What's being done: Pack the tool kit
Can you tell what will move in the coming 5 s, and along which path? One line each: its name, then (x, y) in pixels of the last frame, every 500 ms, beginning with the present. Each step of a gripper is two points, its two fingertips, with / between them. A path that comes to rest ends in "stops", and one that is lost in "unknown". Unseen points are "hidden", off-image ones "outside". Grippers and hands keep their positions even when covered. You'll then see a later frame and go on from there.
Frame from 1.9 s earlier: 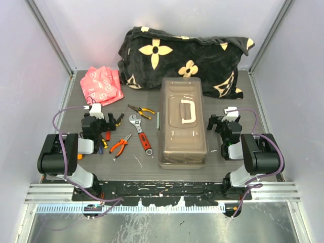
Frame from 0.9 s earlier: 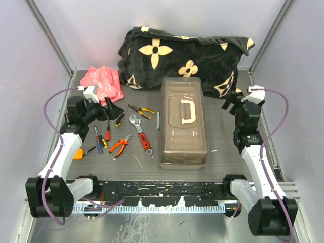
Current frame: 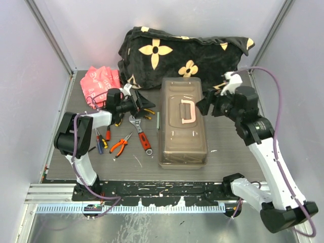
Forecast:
translucent brown toolbox: (183, 123) (183, 123) (183, 123) (183, 123) (183, 123) (185, 124) (187, 125) stops
robot's left gripper: (150, 113)/(155, 105) (152, 115)/(157, 108) (155, 119)/(159, 112) (157, 123)/(159, 116) (160, 124)/(160, 117) (163, 131)/(163, 124) (163, 131)/(163, 126) (162, 131)/(163, 127) (161, 131)/(161, 131) (157, 135)/(161, 129) (160, 132)/(162, 125)
robot's right gripper: (196, 104)/(211, 102) (177, 111)/(192, 107) (177, 110)/(191, 107) (178, 110)/(191, 107) (178, 109)/(192, 106) (178, 111)/(192, 108) stops

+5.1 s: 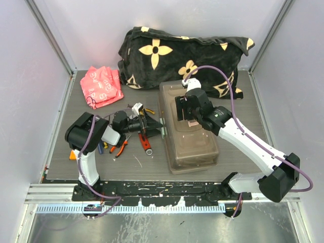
robot's left gripper: (161, 131)/(162, 125) (163, 130)/(164, 123) (165, 130)/(166, 126) (165, 131)/(166, 126) (163, 132)/(165, 127) (162, 132)/(164, 127) (161, 132)/(164, 125) (152, 126)/(155, 120) (151, 116)/(157, 111) (158, 111)/(165, 106) (164, 100)/(171, 95)
robot's right gripper: (179, 112)/(192, 109) (178, 111)/(192, 108) (178, 111)/(192, 108) (179, 111)/(192, 108) (179, 112)/(192, 109) (179, 113)/(193, 110) (179, 113)/(193, 110) (179, 113)/(193, 110) (197, 109)/(215, 107) (223, 111)/(241, 112) (218, 126)/(234, 130)

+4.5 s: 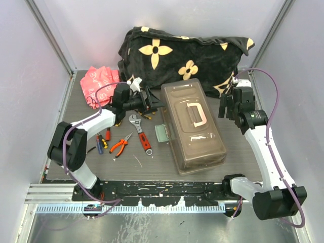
translucent brown toolbox: (192, 127) (191, 126) (190, 124) (190, 124) (190, 124) (190, 123) (194, 120) (195, 119) (196, 119) (198, 119) (199, 119)
robot's left gripper: (158, 110)/(165, 105) (164, 100)/(171, 95) (161, 103)/(168, 98) (159, 108)/(166, 103) (161, 113)/(168, 107) (166, 109)/(173, 103) (174, 108)/(180, 104) (178, 110)/(183, 106) (178, 111)/(183, 106) (180, 109)/(184, 105) (182, 111)/(186, 107)
robot's right gripper: (223, 112)/(242, 113) (217, 128)/(233, 132) (216, 130)/(230, 135) (215, 131)/(228, 137) (215, 131)/(228, 137) (214, 133)/(228, 138) (214, 134)/(228, 139) (214, 134)/(228, 140) (228, 123)/(243, 131) (236, 117)/(253, 127) (244, 117)/(262, 127)

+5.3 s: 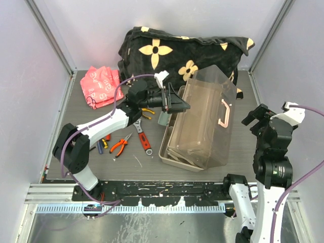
translucent brown toolbox: (199, 119) (200, 119) (200, 119) (200, 119) (200, 119) (201, 119) (205, 117) stops
robot's left gripper: (187, 110)/(191, 107) (194, 110)/(198, 107) (198, 112)/(202, 110) (198, 113)/(203, 110) (199, 113)/(204, 110) (199, 114)/(204, 110) (198, 116)/(204, 112) (203, 113)/(208, 110) (207, 106)/(213, 104) (207, 98)/(214, 96) (213, 95)/(221, 93)
robot's right gripper: (251, 111)/(270, 123) (230, 115)/(249, 120) (222, 120)/(239, 124) (220, 108)/(235, 113) (218, 100)/(232, 104) (218, 94)/(231, 98) (216, 88)/(229, 92) (223, 87)/(239, 89) (223, 112)/(245, 109) (222, 117)/(243, 114) (223, 125)/(244, 123)

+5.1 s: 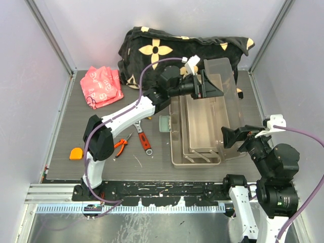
translucent brown toolbox: (207, 115) (209, 115) (214, 115) (216, 119) (213, 120) stops
robot's left gripper: (216, 95)/(224, 94) (224, 96)/(233, 95) (232, 98)/(241, 100) (230, 100)/(239, 104) (202, 83)/(211, 83) (155, 85)/(166, 86) (117, 103)/(131, 99) (110, 112)/(125, 110) (129, 115)/(145, 109) (131, 119)/(144, 113) (133, 126)/(143, 121)
robot's right gripper: (223, 126)/(245, 124) (227, 131)/(250, 130) (228, 140)/(251, 139) (228, 141)/(251, 140) (227, 141)/(249, 141) (222, 131)/(242, 132) (214, 99)/(231, 100) (166, 74)/(182, 70) (176, 89)/(195, 86) (184, 91)/(203, 88) (185, 96)/(205, 93)

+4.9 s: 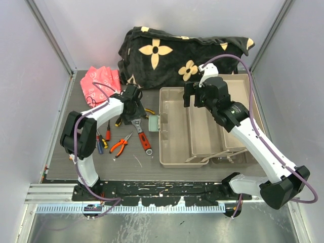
adjustable wrench with red handle: (141, 134) (141, 134) (141, 134) (141, 134) (141, 134) (139, 135) (135, 132) (132, 128) (138, 119) (159, 116) (175, 122)
robot's left gripper: (132, 123)/(143, 117) (134, 127)/(142, 123) (135, 129)/(141, 126) (136, 133)/(143, 131) (137, 132)/(142, 130) (137, 131)/(139, 130) (127, 128)/(130, 128) (129, 123)/(132, 122) (133, 112)/(136, 111) (158, 111)/(161, 110) (175, 119)/(178, 118)
robot's right gripper: (184, 96)/(204, 93) (186, 97)/(206, 94) (189, 99)/(209, 96) (191, 100)/(211, 97) (192, 101)/(212, 99) (192, 102)/(212, 100) (192, 101)/(211, 99) (192, 102)/(212, 99) (193, 102)/(212, 100) stops

